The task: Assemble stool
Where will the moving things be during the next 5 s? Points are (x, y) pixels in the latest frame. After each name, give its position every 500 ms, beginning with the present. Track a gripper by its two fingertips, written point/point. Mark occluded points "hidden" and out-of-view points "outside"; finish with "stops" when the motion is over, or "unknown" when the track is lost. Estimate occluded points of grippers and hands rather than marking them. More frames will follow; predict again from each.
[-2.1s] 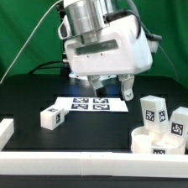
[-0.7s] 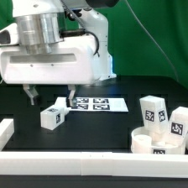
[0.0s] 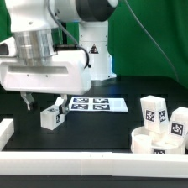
white stool leg: (54, 116) (54, 116) (54, 116) (54, 116) (54, 116) (55, 117) (63, 113) (87, 96) (91, 93) (103, 87) (107, 93)
gripper: (35, 110)/(61, 113) (40, 109)/(65, 111) (33, 113)/(57, 115) (36, 116)/(59, 117) (39, 118)/(62, 120) (40, 119)/(57, 120) (47, 119)/(59, 120) (78, 96)/(93, 96) (77, 99)/(92, 98) (93, 89)/(109, 88) (97, 86)/(115, 85)

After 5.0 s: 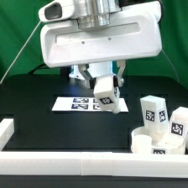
white stool leg: (107, 93) (110, 103) (120, 103) (130, 102) (137, 102) (143, 103) (149, 105) (151, 108) (151, 112) (150, 115) (148, 117)
gripper: (97, 86)/(115, 85) (99, 93)/(118, 93) (111, 93)/(130, 94) (129, 90)/(147, 91) (131, 89)/(149, 91) (135, 88)/(153, 90) (142, 90)/(159, 92) (147, 94)/(164, 96) (147, 98)/(163, 99) (144, 100)/(160, 102) (142, 106)/(158, 108)

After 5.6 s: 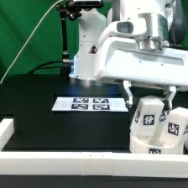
gripper: (137, 107)/(162, 109) (133, 92)/(166, 94) (130, 87)/(164, 89) (127, 89)/(159, 88) (128, 90)/(160, 89) (126, 93)/(152, 90) (132, 98)/(144, 91) (133, 100)/(134, 92) (150, 107)/(138, 97) (149, 113)/(138, 101) (144, 110)/(139, 104)

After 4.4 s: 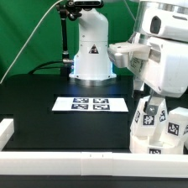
white stool leg: (147, 119) (147, 120) (146, 121) (144, 121) (144, 122) (142, 123) (141, 123) (144, 123) (147, 123) (147, 123) (145, 122)
round white stool seat: (157, 144) (158, 144) (158, 145) (157, 145) (157, 147) (158, 148) (158, 148) (161, 148) (164, 148) (166, 148) (166, 148)
white stool leg: (155, 116) (154, 116) (154, 117) (155, 117) (159, 119) (161, 120) (161, 120) (164, 120) (167, 120) (170, 120) (172, 120)
white stool leg: (176, 128) (177, 128) (176, 128) (176, 129) (174, 133) (173, 134) (174, 135) (177, 135) (179, 135) stops
gripper: (149, 112)/(138, 101) (145, 110)/(139, 104) (141, 110)/(140, 104) (136, 108)/(143, 104) (134, 107)/(146, 105) (132, 107)/(151, 107) (134, 107)/(153, 109) (137, 107)/(154, 110) (149, 107)/(159, 111) (156, 107)/(158, 111) (159, 106)/(156, 112)

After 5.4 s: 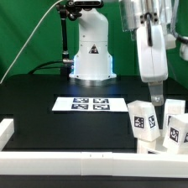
round white stool seat: (166, 148) (166, 148) (166, 148) (166, 148) (166, 148) (166, 148) (166, 148) (165, 148) (161, 148) stops
white stool leg: (173, 119) (173, 119) (173, 119) (173, 119) (173, 119) (173, 119) (173, 119) (172, 119) (165, 119) (165, 119) (167, 119)
gripper: (157, 96)/(158, 104) (151, 97)/(166, 106) (142, 98)/(174, 103) (136, 101)/(174, 101) (131, 104)/(168, 99) (134, 107)/(161, 101) (132, 110)/(155, 103) (129, 117)/(153, 109) (134, 116)/(147, 112) (131, 115)/(148, 113) (135, 115)/(154, 115)

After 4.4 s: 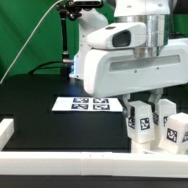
white stool leg: (141, 124) (142, 124) (144, 124) (146, 125) (148, 125) (151, 126) (152, 126) (152, 126) stops
round white stool seat: (160, 148) (161, 148) (162, 148) (164, 148) (165, 148) stops
white stool leg: (164, 119) (166, 119) (168, 119) (170, 119) (170, 119) (171, 119) (172, 119) (174, 119) stops
gripper: (131, 116)/(147, 113) (134, 115)/(153, 115) (136, 114)/(155, 115) (139, 113)/(155, 116) (143, 113)/(152, 117) (152, 114)/(153, 118) (157, 115)/(152, 119) (159, 114)/(149, 120) (157, 101)/(156, 107) (150, 102)/(164, 105) (134, 103)/(169, 101)

